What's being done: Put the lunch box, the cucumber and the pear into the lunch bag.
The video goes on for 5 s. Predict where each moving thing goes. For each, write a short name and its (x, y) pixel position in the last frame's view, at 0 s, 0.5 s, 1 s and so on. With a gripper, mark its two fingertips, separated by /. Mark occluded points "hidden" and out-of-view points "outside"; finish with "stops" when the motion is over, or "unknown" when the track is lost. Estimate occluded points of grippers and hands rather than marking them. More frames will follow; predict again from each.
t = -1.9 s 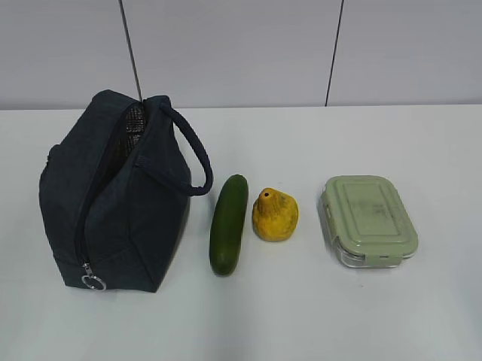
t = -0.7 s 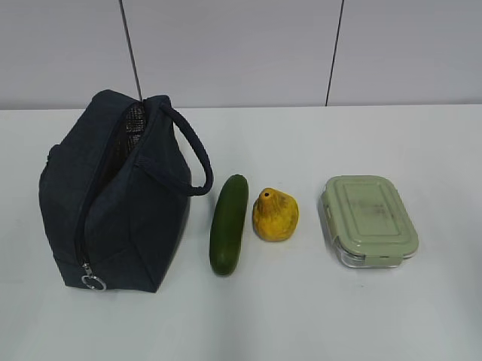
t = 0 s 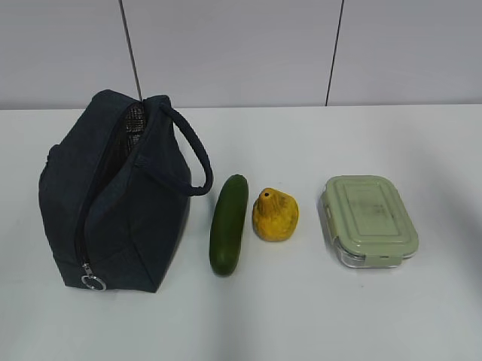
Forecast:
robot's right gripper: outside (465, 112)/outside (453, 139)/(480, 154) (433, 156)/(458, 174) (424, 138)/(447, 156) (433, 153)/(457, 167) (416, 170)/(439, 183) (398, 189)/(420, 205) (395, 194)/(416, 210) (390, 199)/(410, 215) (387, 207)/(406, 223)

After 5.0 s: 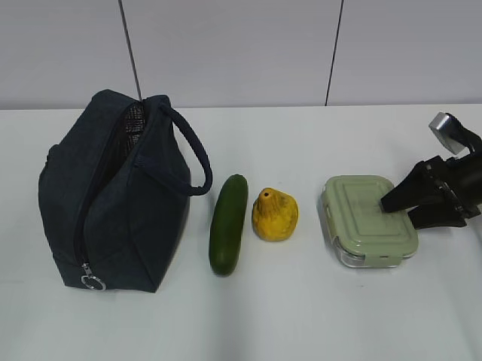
robot's left gripper: outside outside outside outside outside outside outside outside outside outside outside/(21, 161)
robot's right gripper: (387, 207)/(406, 223) (378, 209)/(395, 225) (379, 209)/(392, 223) (379, 209)/(390, 221) stops

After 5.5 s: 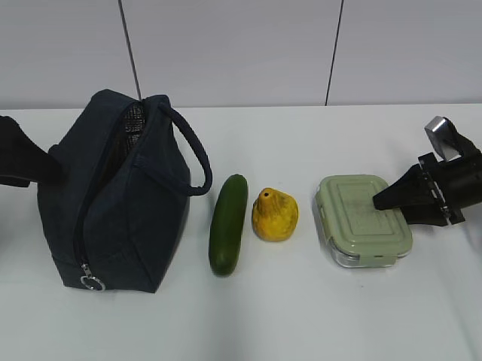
dark blue lunch bag: (117, 196) (116, 196) (119, 195) (134, 194) (137, 194) (140, 194) (142, 194) stops
green-lidded lunch box: (364, 220) (364, 220) (364, 220) (364, 218) (368, 204) (371, 191) (354, 173) (333, 133) (291, 100) (226, 94) (197, 87)
robot's left gripper: (36, 180)/(55, 177) (56, 185)/(70, 184) (61, 188)/(62, 188) (101, 184)/(101, 184) (110, 182)/(110, 182) (110, 182)/(110, 182) (110, 182)/(110, 182) (110, 181)/(110, 181) (110, 180)/(110, 180) (110, 179)/(110, 179) (113, 176)/(113, 176)
robot's right gripper: (378, 207)/(389, 220) (378, 207)/(389, 220) (378, 207)/(389, 220) (378, 207)/(389, 219) (383, 196)/(395, 207) (388, 179)/(400, 191) (366, 163)/(379, 175) (353, 118)/(365, 132) (310, 89)/(321, 106) (245, 73)/(259, 91) (213, 66)/(231, 82)

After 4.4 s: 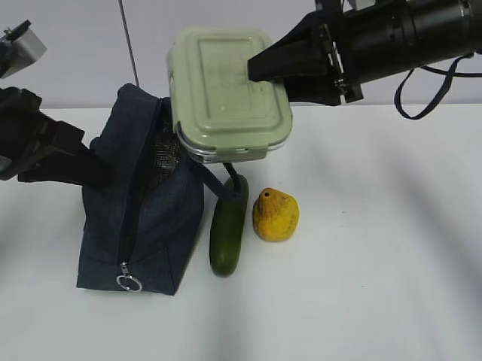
dark blue lunch bag: (142, 194) (145, 192) (145, 190) (141, 187) (140, 187) (143, 188) (147, 190) (153, 192) (143, 193) (125, 192) (111, 192)
green-lidded lunch box: (230, 95) (200, 88) (195, 114) (208, 148) (203, 162) (187, 170) (174, 176) (169, 181) (158, 186) (142, 191) (128, 197)
green cucumber: (228, 225) (228, 225) (228, 225) (228, 225) (228, 225) (228, 225) (230, 225) (239, 223) stops
robot's left gripper: (110, 179)/(110, 179) (112, 177)/(112, 177) (114, 173)/(114, 173) (111, 158)/(111, 158) (121, 147)/(121, 147) (139, 147)/(139, 147) (147, 138)/(147, 138) (149, 139)/(149, 139) (141, 155)/(141, 155) (88, 144)/(88, 144) (75, 158)/(75, 158)
robot's right gripper: (250, 72)/(264, 90) (214, 68)/(231, 85) (212, 97)/(229, 111) (224, 132)/(242, 140) (232, 147)/(252, 153) (209, 151)/(230, 159) (182, 156)/(204, 161) (184, 157)/(210, 163) (195, 161)/(225, 159) (269, 152)/(293, 140) (279, 173)/(301, 159)

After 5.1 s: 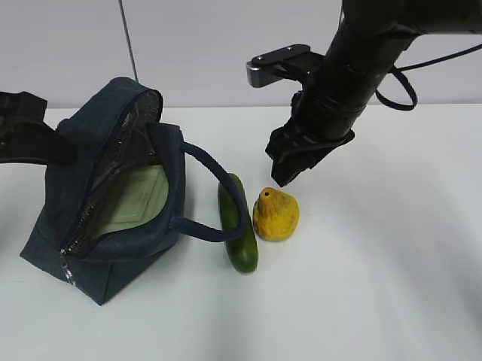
yellow pear: (275, 215) (275, 215) (275, 215) (275, 215) (275, 215) (271, 192) (265, 159) (251, 129) (177, 124) (143, 141) (130, 168)
robot's right gripper: (277, 180)/(301, 165) (264, 193)/(290, 176) (256, 210)/(279, 188) (250, 207)/(274, 187) (251, 210)/(273, 192) (261, 202)/(272, 192) (268, 163)/(280, 153) (241, 105)/(257, 97) (160, 69)/(178, 68) (146, 113)/(162, 112) (131, 109)/(160, 108)

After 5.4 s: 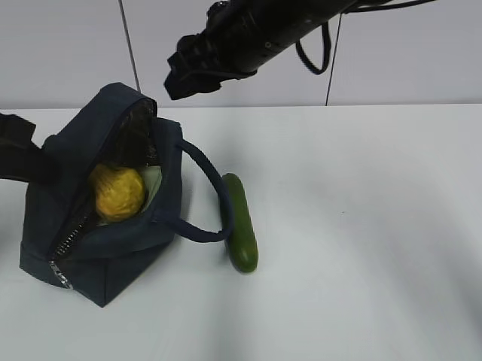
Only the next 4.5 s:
dark blue lunch bag: (102, 198) (96, 202) (91, 206) stops
yellow pear: (117, 193) (112, 191) stops
green cucumber: (237, 223) (237, 223) (237, 223) (237, 223) (237, 223) (239, 222) (252, 217) (257, 183) (235, 131) (173, 94)
robot's left gripper: (58, 176)/(58, 176) (15, 203)/(16, 203) (9, 211)/(9, 211) (9, 211)/(9, 211) (9, 211)/(9, 211) (9, 211)/(9, 211) (9, 211)/(9, 211) (9, 211)/(9, 211) (9, 211)/(9, 211) (13, 210)/(13, 210)
robot's right gripper: (171, 92)/(195, 84) (219, 146)/(237, 138) (227, 205)/(256, 190) (224, 224)/(256, 207) (223, 242)/(256, 226) (228, 243)/(258, 229) (245, 239)/(267, 226) (257, 216)/(279, 204) (237, 153)/(261, 144) (163, 115)/(192, 118)

